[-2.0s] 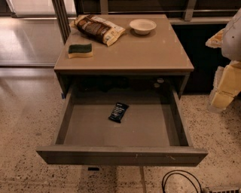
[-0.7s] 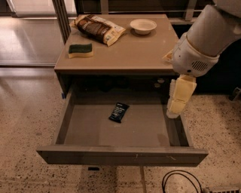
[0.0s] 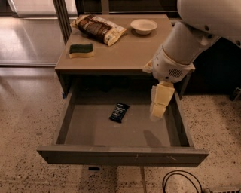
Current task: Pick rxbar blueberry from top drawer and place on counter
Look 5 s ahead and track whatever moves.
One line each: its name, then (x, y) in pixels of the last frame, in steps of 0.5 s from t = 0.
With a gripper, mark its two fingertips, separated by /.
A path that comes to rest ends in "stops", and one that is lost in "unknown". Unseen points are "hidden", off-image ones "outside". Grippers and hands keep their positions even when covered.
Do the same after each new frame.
robot gripper with yellow fingers: (143, 70)/(154, 119) (138, 82)/(149, 125) (135, 89)/(145, 128) (132, 92)/(143, 129) (124, 91)/(139, 127) (112, 90)/(129, 125) (99, 91)/(118, 127) (95, 93)/(115, 130) (96, 95)/(116, 131) (102, 98)/(122, 133) (102, 96)/(121, 131)

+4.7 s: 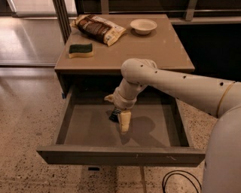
robot gripper with yellow fingers: (104, 99)/(124, 134) (100, 95)/(119, 130) (98, 95)/(117, 130) (97, 98)/(116, 131) (97, 98)/(116, 132) (103, 99)/(121, 131) (105, 99)/(123, 131) (105, 100)/(122, 132) (106, 103)/(122, 132) (107, 107)/(120, 131) (107, 111)/(115, 126)

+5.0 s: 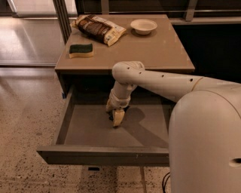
dark blue RXBAR snack bar: (119, 112) (119, 113) (120, 113) (121, 113) (121, 109) (120, 103) (121, 90) (123, 73) (125, 59) (127, 48) (129, 50)
robot gripper with yellow fingers: (107, 111)/(115, 126) (108, 114)/(114, 124) (109, 117)/(112, 123) (111, 118)/(113, 120) (111, 112)/(113, 114) (110, 104)/(112, 107) (111, 90)/(113, 93) (113, 73)/(116, 75) (115, 57)/(119, 60) (117, 46)/(121, 49) (119, 48)/(122, 50)

